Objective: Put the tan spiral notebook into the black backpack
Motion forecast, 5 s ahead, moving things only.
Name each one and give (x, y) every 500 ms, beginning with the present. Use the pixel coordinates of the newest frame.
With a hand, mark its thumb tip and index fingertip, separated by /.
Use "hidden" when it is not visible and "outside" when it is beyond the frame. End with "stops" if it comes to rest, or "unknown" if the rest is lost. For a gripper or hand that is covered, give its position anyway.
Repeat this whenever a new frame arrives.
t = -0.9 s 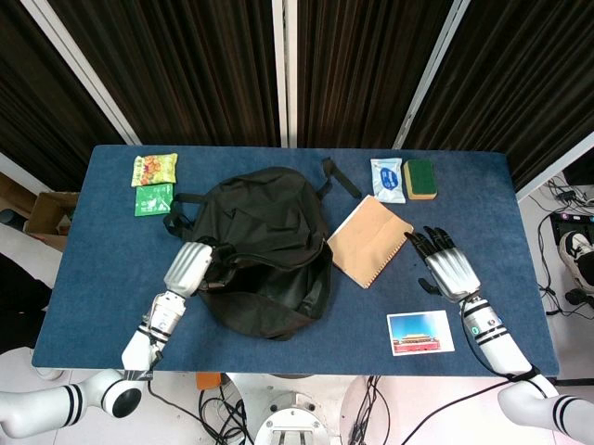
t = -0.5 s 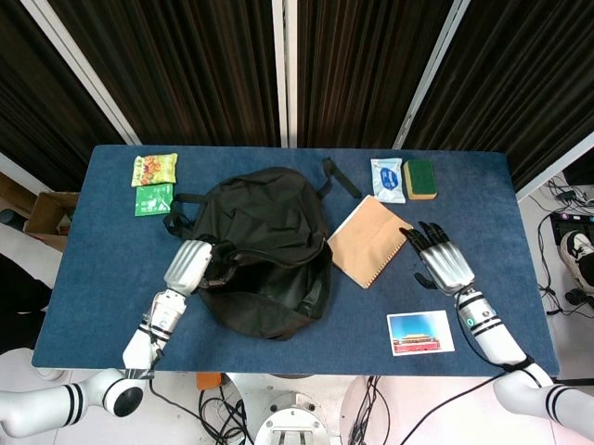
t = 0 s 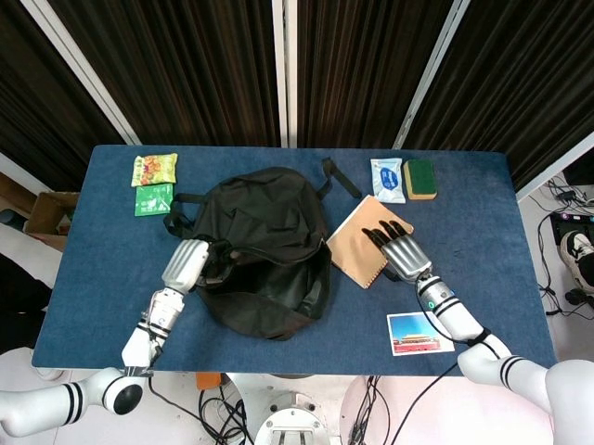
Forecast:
tan spiral notebook: (369, 241) (353, 231) (345, 223) (339, 219) (349, 226) (362, 246) (347, 278) (301, 287) (272, 268) (257, 276) (256, 266)
black backpack: (263, 252) (257, 248) (252, 244) (249, 242) (248, 242) (250, 244) (249, 245) (247, 247) stops
left robot hand: (224, 277)/(229, 248) (223, 276)/(228, 247) (220, 275)/(224, 245) (218, 274)/(222, 244) (218, 273)/(223, 243) (221, 270)/(226, 237) (224, 261)/(228, 225) (222, 256)/(228, 218) (214, 254)/(218, 216) (211, 255)/(214, 216) (208, 256)/(210, 217)
right robot hand: (380, 267)/(363, 229) (362, 259)/(345, 228) (346, 249)/(327, 217) (337, 242)/(326, 219) (347, 250)/(337, 230) (364, 271)/(355, 254) (357, 306)/(349, 296) (306, 315)/(297, 309) (268, 290)/(259, 284) (263, 296)/(253, 294) (260, 284)/(250, 278)

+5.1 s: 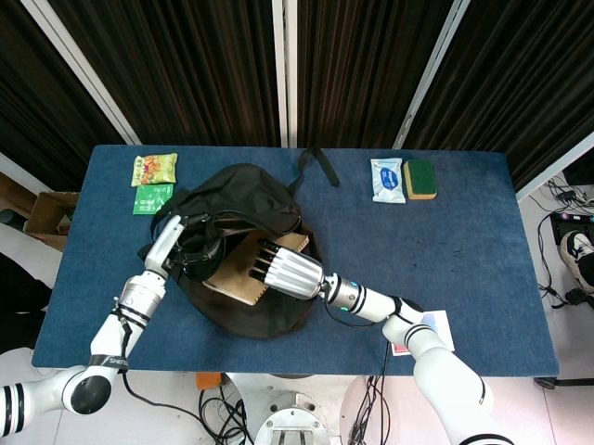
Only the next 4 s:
tan spiral notebook: (256, 262) (260, 254) (256, 256) (256, 257) (256, 258) (248, 261) (236, 265) (236, 265) hidden
left robot hand: (207, 257)/(210, 218) (210, 261)/(214, 222) (206, 260)/(210, 221) (204, 261)/(206, 221) (207, 263)/(210, 223) (210, 266)/(213, 226) (210, 272)/(214, 231) (203, 287)/(210, 242) (178, 289)/(180, 235)
right robot hand: (260, 281)/(250, 273) (254, 274)/(247, 263) (257, 275)/(247, 258) (288, 264)/(272, 246) (324, 266)/(310, 231) (304, 265)/(291, 237) (306, 270)/(290, 243) (414, 271)/(401, 232) (501, 281)/(508, 233)

